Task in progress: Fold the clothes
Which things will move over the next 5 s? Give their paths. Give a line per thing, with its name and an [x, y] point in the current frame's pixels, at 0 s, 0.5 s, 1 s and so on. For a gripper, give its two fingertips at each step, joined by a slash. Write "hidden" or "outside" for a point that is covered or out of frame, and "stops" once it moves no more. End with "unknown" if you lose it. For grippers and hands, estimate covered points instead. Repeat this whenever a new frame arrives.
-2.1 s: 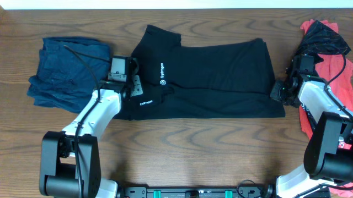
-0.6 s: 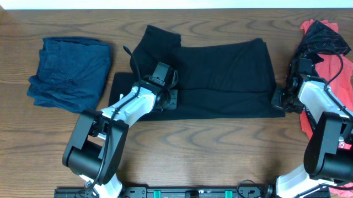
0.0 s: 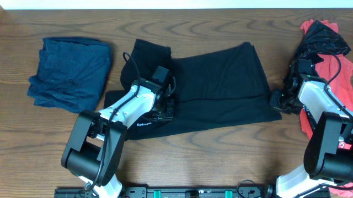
black T-shirt with white logos: [196, 93] [196, 93] [196, 93] [196, 93] [196, 97] [196, 104] [196, 111] stops
robot's left gripper: [161, 118]/[171, 119] [161, 118]/[175, 118] [161, 118]/[175, 118] [161, 118]/[175, 118] [160, 121]/[174, 121] [161, 133]/[175, 133] [153, 120]/[174, 122] [123, 84]/[146, 80] [128, 66]/[148, 66] [128, 68]/[144, 69] [132, 75]/[139, 76]
robot's right gripper: [276, 107]/[279, 109] [267, 99]/[273, 100] [270, 95]/[270, 95] [268, 96]/[269, 96] [277, 108]/[277, 108] [289, 125]/[289, 125] [294, 110]/[294, 111] [279, 97]/[284, 99] [275, 98]/[281, 100] stops

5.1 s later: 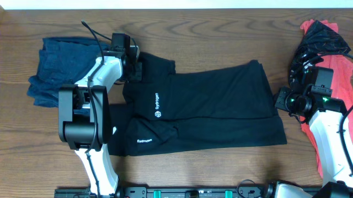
black T-shirt with white logos: [196, 111] [196, 111] [196, 111] [196, 111] [196, 111] [196, 111] [195, 114] [194, 122] [194, 128] stops
robot's left gripper: [133, 76]/[138, 76] [136, 76]/[136, 76] [135, 76]/[136, 76] [135, 76]/[136, 76] [135, 76]/[136, 76] [135, 77]/[136, 77] [127, 73]/[128, 73] [124, 99]/[125, 98] [127, 117]/[128, 117] [128, 133]/[128, 132] [127, 139]/[131, 138]
robot's right gripper: [275, 97]/[282, 99] [275, 93]/[282, 95] [258, 55]/[271, 56] [250, 60]/[262, 62] [254, 63]/[256, 63] [259, 67]/[259, 67] [275, 72]/[275, 72] [281, 93]/[281, 93] [287, 102]/[287, 102] [284, 120]/[284, 120] [281, 131]/[282, 131]

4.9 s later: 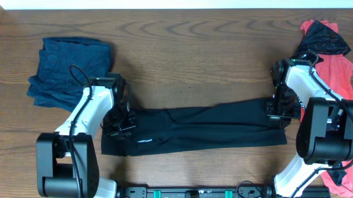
black T-shirt with white logos: [194, 128] [194, 128] [194, 128] [194, 128] [194, 128] [195, 127] [198, 126] [214, 124] [206, 125] [202, 126] [201, 125]
robot's left gripper: [129, 139]/[130, 138] [125, 141]/[133, 139] [125, 125]/[132, 123] [140, 114]/[148, 113] [144, 131]/[152, 130] [145, 130]/[152, 130] [143, 123]/[157, 122] [143, 116]/[158, 115] stops
robot's right gripper: [281, 129]/[282, 129] [278, 131]/[284, 132] [277, 125]/[282, 126] [284, 116]/[292, 119] [273, 125]/[285, 130] [266, 121]/[280, 126] [270, 121]/[270, 121] [305, 107]/[305, 107] [261, 107]/[261, 107] [232, 113]/[239, 112] [235, 113]/[248, 110]

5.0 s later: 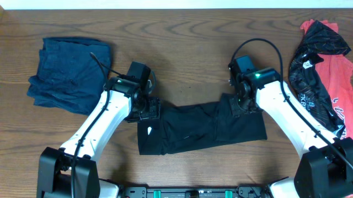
robot's right gripper: [236, 112]/[249, 109] [224, 102]/[237, 101] [219, 105]/[228, 105] [224, 103]/[224, 103] [216, 108]/[216, 108] [208, 115]/[216, 112] [222, 114]/[232, 113] [215, 133]/[224, 131] [222, 137]/[222, 137] [215, 142]/[218, 141] [212, 139]/[215, 138]

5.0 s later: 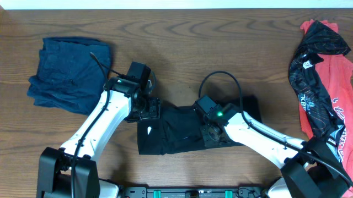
black T-shirt with white logos: [200, 126] [200, 126] [198, 128] [197, 129] [197, 129] [198, 129] [195, 127] [184, 122] [182, 119] [186, 118] [189, 116]
robot's left gripper: [142, 117]/[159, 115] [142, 117]/[159, 115] [142, 117]/[159, 115] [141, 119]/[159, 117] [135, 128]/[159, 126] [141, 138]/[163, 136] [156, 136]/[157, 136] [144, 125]/[145, 125] [137, 108]/[138, 108] [140, 99]/[140, 99] [165, 101]/[165, 101]
robot's right gripper: [212, 139]/[215, 138] [225, 109]/[229, 109] [212, 119]/[216, 119] [205, 120]/[211, 118] [224, 102]/[232, 102] [227, 105]/[235, 105] [227, 105]/[235, 105] [231, 109]/[239, 109] [231, 117]/[236, 117] [226, 116]/[231, 116] [223, 116]/[228, 116]

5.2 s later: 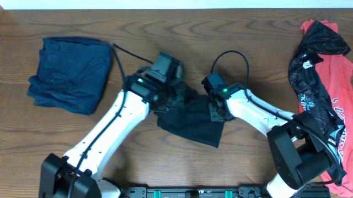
black T-shirt with white logos: [191, 115] [194, 118] [194, 118] [194, 118] [194, 118] [194, 118] [195, 119] [197, 121] [199, 122] stops
robot's left gripper: [180, 100]/[181, 100] [196, 110]/[196, 110] [196, 113]/[197, 113] [197, 111]/[199, 112] [202, 119]/[214, 121] [155, 87]/[168, 87] [166, 101]/[177, 100] [166, 116]/[177, 116] [163, 126]/[175, 124] [160, 94]/[176, 95] [155, 116]/[170, 118]
robot's right gripper: [221, 117]/[226, 116] [220, 117]/[225, 116] [220, 117]/[225, 116] [223, 101]/[230, 101] [234, 97]/[241, 98] [217, 94]/[224, 93] [205, 110]/[211, 109] [215, 121]/[222, 121] [215, 109]/[222, 109] [219, 109]/[228, 108] [215, 139]/[222, 138]

